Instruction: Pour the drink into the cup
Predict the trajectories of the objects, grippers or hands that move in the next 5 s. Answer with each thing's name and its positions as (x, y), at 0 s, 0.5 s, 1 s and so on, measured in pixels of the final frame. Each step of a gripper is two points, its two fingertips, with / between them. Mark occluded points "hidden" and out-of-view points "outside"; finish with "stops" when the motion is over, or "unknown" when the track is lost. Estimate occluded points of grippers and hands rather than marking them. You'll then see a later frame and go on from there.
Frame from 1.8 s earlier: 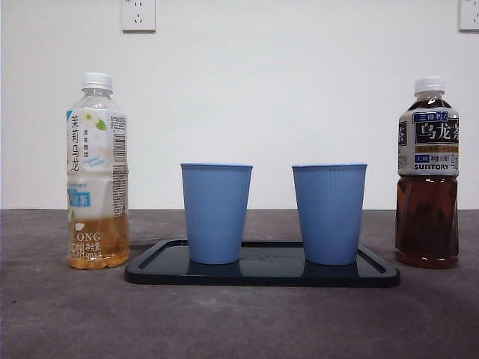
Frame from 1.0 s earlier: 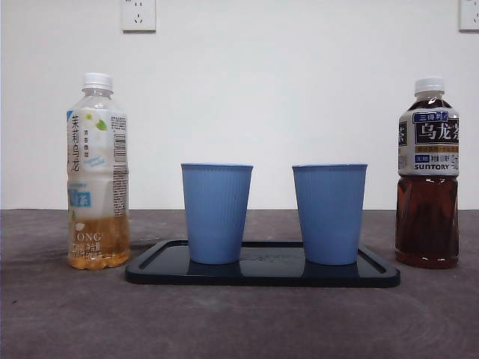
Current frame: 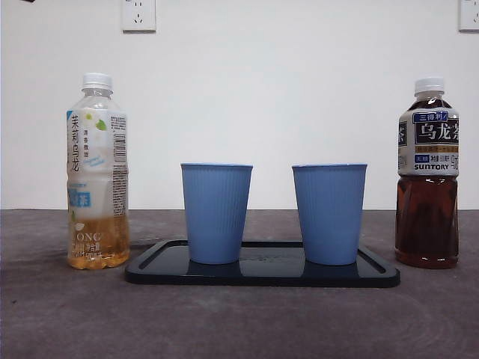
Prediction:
dark oolong tea bottle: (427, 177) (427, 177) (427, 177) (427, 177) (427, 177) (428, 177) (435, 177) (453, 141) (439, 118) stops
right gripper: outside outside outside (414, 113)/(478, 130) (399, 158)/(471, 167) (393, 161)/(452, 171) (401, 158)/(440, 166) (428, 148)/(456, 137) (430, 145)/(447, 124) (437, 149)/(443, 127) (443, 150)/(440, 127)

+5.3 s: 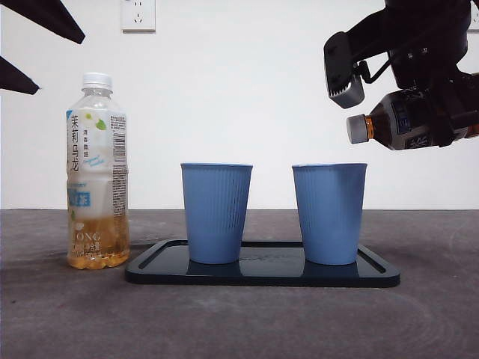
dark oolong tea bottle: (437, 114) (430, 114) (434, 122) (430, 144) (423, 166) (419, 177) stops
left gripper: (83, 40)/(37, 91) (83, 40)/(37, 91) (83, 41)/(38, 91) (85, 51)/(40, 100) (89, 66)/(43, 113) (90, 65)/(44, 112) (90, 65)/(43, 111) (81, 92)/(27, 125) (97, 130)/(40, 151) (125, 147)/(72, 162) (133, 151)/(88, 161)
right gripper: (445, 147)/(439, 124) (426, 147)/(430, 124) (411, 134)/(438, 121) (397, 132)/(434, 133) (391, 151)/(427, 157) (385, 162)/(431, 168) (401, 141)/(460, 151) outside outside outside outside

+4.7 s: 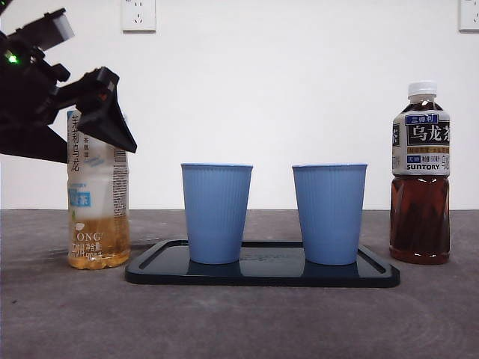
white-labelled jasmine tea bottle: (97, 176) (97, 176) (93, 175) (71, 150) (55, 137) (59, 131) (71, 129) (77, 134) (81, 140) (84, 140) (85, 135)
left gripper: (135, 150)/(84, 163) (132, 151)/(90, 159) (124, 150)/(87, 156) (109, 127)/(71, 127) (95, 132)/(65, 117) (98, 141)/(75, 121) (109, 149)/(93, 127) (114, 159)/(106, 137) (118, 168)/(116, 147) (120, 170)/(122, 150) (120, 166)/(122, 146)

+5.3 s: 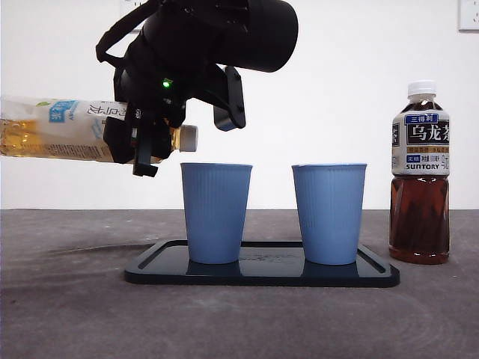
white-labelled jasmine tea bottle: (85, 131) (85, 132) (83, 111) (78, 86) (78, 84) (94, 135) (96, 158) (94, 167) (97, 173) (101, 176) (101, 176)
left gripper: (119, 163)/(121, 144) (121, 162)/(121, 142) (128, 125)/(109, 104) (125, 80)/(86, 60) (117, 72)/(73, 62) (126, 117)/(84, 115) (128, 139)/(86, 137) (128, 147)/(85, 146) (132, 147)/(83, 148) (126, 105)/(71, 109) (102, 18)/(51, 23)

